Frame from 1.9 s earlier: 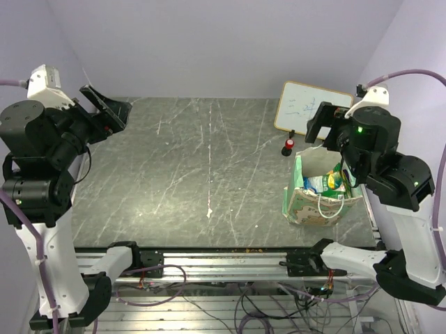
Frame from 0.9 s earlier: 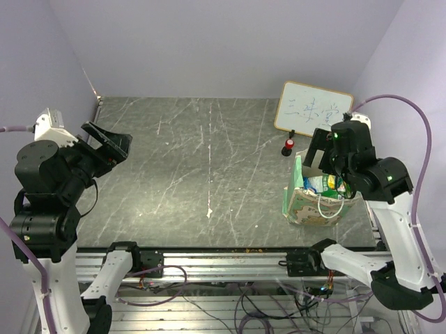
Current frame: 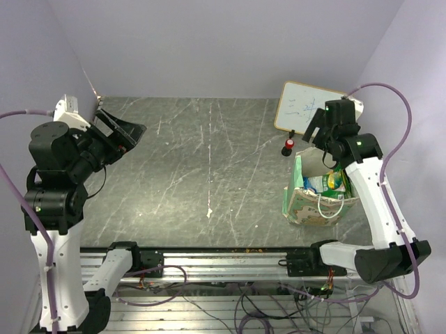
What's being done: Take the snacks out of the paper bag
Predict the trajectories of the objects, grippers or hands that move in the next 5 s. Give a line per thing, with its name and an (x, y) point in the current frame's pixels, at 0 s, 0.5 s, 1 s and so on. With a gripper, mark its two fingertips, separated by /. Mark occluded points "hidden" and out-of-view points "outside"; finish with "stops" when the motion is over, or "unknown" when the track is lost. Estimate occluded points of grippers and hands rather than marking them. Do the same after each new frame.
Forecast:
green patterned paper bag: (321, 189) (321, 189) (310, 187) (293, 180) (286, 177) (286, 177) (286, 177) (285, 177) (278, 176) (271, 177) (272, 178)
green snack packet: (330, 182) (330, 182) (320, 178) (297, 171) (287, 168) (287, 168) (287, 168) (286, 167) (280, 165) (272, 166) (274, 168)
green and yellow Fox's packet: (341, 181) (341, 181) (325, 174) (296, 166) (283, 163) (284, 163) (284, 163) (284, 162) (279, 161) (273, 162) (274, 164)
blue candy packet: (308, 185) (308, 185) (308, 191) (299, 185) (295, 183) (295, 183) (295, 183) (294, 183) (287, 180) (278, 181) (274, 182)
robot's left gripper: (127, 139)/(144, 126) (133, 133)/(150, 120) (136, 132)/(153, 120) (148, 137)/(162, 125) (169, 140)/(180, 128) (237, 156)/(253, 148) (249, 162)/(264, 156) (258, 157)/(259, 157) (234, 163)/(246, 159) (242, 149)/(264, 151) (267, 161)/(277, 167)
robot's right gripper: (310, 136)/(332, 146) (312, 135)/(315, 136) (273, 140)/(274, 140) (227, 158)/(238, 158) (271, 145)/(301, 147) (322, 151)/(353, 161) (323, 157)/(345, 165) (323, 153)/(323, 153) (299, 146)/(300, 146) (293, 142)/(294, 142) (299, 145)/(300, 145)

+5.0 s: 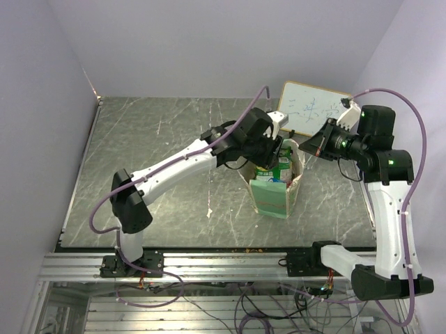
green snack packet: (274, 168) (274, 169) (274, 169) (273, 170) (273, 168) (274, 162) (260, 120) (182, 114) (179, 156) (193, 169) (192, 172)
robot's left gripper: (268, 160)/(278, 166) (277, 156)/(286, 164) (273, 151)/(284, 162) (271, 155)/(282, 166) (276, 164)/(277, 165) (279, 161)/(279, 161) (243, 98)/(243, 98) (171, 97)/(171, 97) (175, 141)/(175, 141) (185, 159)/(185, 159) (171, 173)/(176, 162)
robot's right gripper: (300, 146)/(300, 146) (302, 147)/(303, 147) (303, 148)/(303, 149) (304, 148)/(304, 149) (303, 149)/(304, 149) (306, 150)/(307, 150) stops

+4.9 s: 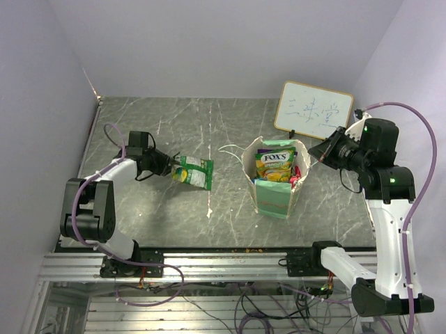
green and yellow Fox's packet: (275, 166) (275, 165) (275, 165) (275, 165) (275, 165) (275, 165) (277, 167) (277, 152) (270, 126) (180, 141) (188, 156)
purple Fox's packet: (275, 166) (275, 166) (275, 166) hidden hidden hidden hidden (279, 173) stops
robot's left gripper: (175, 169)/(177, 163) (164, 151)/(176, 134) (249, 128)/(264, 129) (273, 156)/(282, 162) (268, 147)/(279, 155) (267, 153)/(276, 162) (274, 161)/(274, 161) (273, 147)/(273, 147) (244, 110)/(244, 110) (172, 117)/(172, 117) (193, 144)/(193, 144)

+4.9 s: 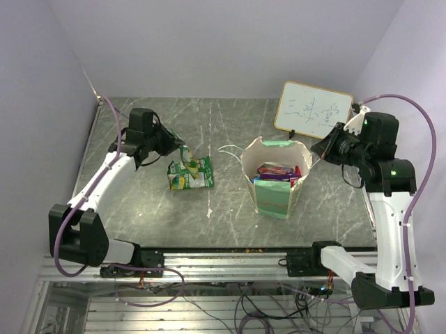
green patterned paper bag: (275, 177) (276, 177) (282, 177) (289, 177) (283, 180) (281, 181) (281, 186) (281, 192) (282, 192) (283, 189) (286, 184)
green and yellow Fox's packet: (185, 154) (196, 161) (195, 169) (201, 172) (203, 173) (203, 173) (203, 173) (203, 173) (203, 173) (203, 173) hidden
purple Fox's packet: (278, 175) (278, 175) (286, 174) hidden (280, 178) (280, 179) (283, 181) (287, 184) (288, 184) (285, 181) (276, 172)
blue candy packet: (263, 182) (263, 182) hidden (277, 179) (275, 192) (275, 199) (277, 204) (278, 210) (278, 211) (278, 208) (278, 202)
robot's left gripper: (183, 143)/(183, 143) (194, 151)/(194, 151) (182, 171)/(183, 171) (173, 179)/(184, 170) (179, 167)/(194, 158) (225, 170)/(239, 171) (268, 194)/(274, 198) (279, 193)/(284, 198) (273, 187)/(286, 195) (277, 189)/(278, 189) (278, 188)/(278, 188)
robot's right gripper: (312, 148)/(313, 148) (312, 148)/(313, 148) (326, 145)/(327, 145) (318, 133)/(319, 133) (276, 163)/(277, 162) (277, 168)/(278, 168) (280, 161)/(280, 161) (286, 159)/(287, 159) (288, 158)/(289, 158) (289, 156)/(290, 156) (295, 152)/(296, 151)

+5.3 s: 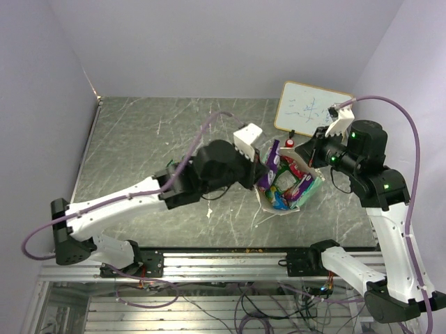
green patterned paper bag: (288, 181) (288, 180) (287, 182) (286, 184) (286, 184) (287, 182) (286, 184) (288, 181) (287, 171) (278, 166) (273, 170)
purple Fox's packet: (269, 166) (205, 120) (191, 140) (184, 170) (191, 171) (193, 168) stops
blue candy packet: (277, 198) (277, 198) (277, 200) (277, 201) (277, 200) (277, 199) (278, 202) (278, 200) (275, 190) (268, 178) (267, 184)
red-topped black stamp: (288, 148) (288, 148) (288, 148) (288, 148) (288, 148) (288, 148) (288, 148) (288, 148) (288, 148) hidden (272, 137)
robot's left gripper: (269, 169)/(269, 169) (209, 119)/(209, 119) (185, 143)/(185, 143) (188, 160)/(188, 160) (206, 171)/(207, 171) (199, 161)/(219, 165) (207, 157)/(225, 158) (214, 154)/(231, 154) (212, 155)/(228, 156) (215, 160)/(231, 162) (221, 168)/(235, 171)
robot's right gripper: (296, 148)/(297, 148) (298, 147)/(299, 147) (299, 147)/(300, 147) (301, 147)/(302, 147) (300, 145)/(301, 144) (295, 143)/(296, 143) (293, 146)/(294, 146) (314, 128)/(315, 128) (315, 122)/(316, 121) (273, 160)/(274, 159) (259, 166)/(259, 166)

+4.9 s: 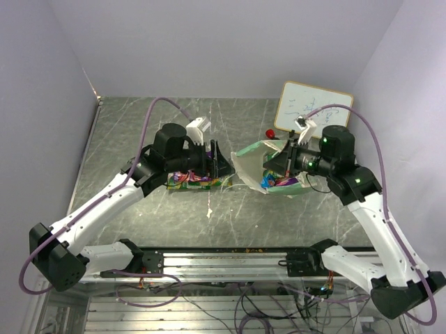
green patterned paper bag: (275, 168) (267, 177) (266, 177) (267, 177) (268, 178) (268, 178) (268, 177) (269, 176) (268, 172) stops
blue candy packet: (269, 181) (261, 191) (261, 191) (261, 190) (262, 189) (262, 188) (260, 186) (251, 181) (230, 166) (207, 149) hidden
red-topped black stamp: (272, 137) hidden (264, 140) (260, 141) (256, 141) stops
robot's left gripper: (220, 168)/(234, 171) (217, 170)/(231, 174) (224, 187)/(233, 191) (240, 198)/(245, 200) (241, 192)/(254, 197) (248, 192)/(258, 195) (251, 191)/(251, 191) (241, 181)/(241, 181) (212, 169)/(212, 169) (196, 147)/(196, 147) (204, 161)/(204, 161)
robot's right gripper: (264, 165)/(264, 165) (236, 182)/(236, 182) (241, 174)/(242, 173) (242, 168)/(242, 168) (244, 168)/(244, 168) (245, 168)/(246, 167) (246, 167)/(247, 167) (252, 165)/(253, 164) (261, 157)/(261, 157) (263, 157)/(263, 156) (276, 160)/(277, 160)

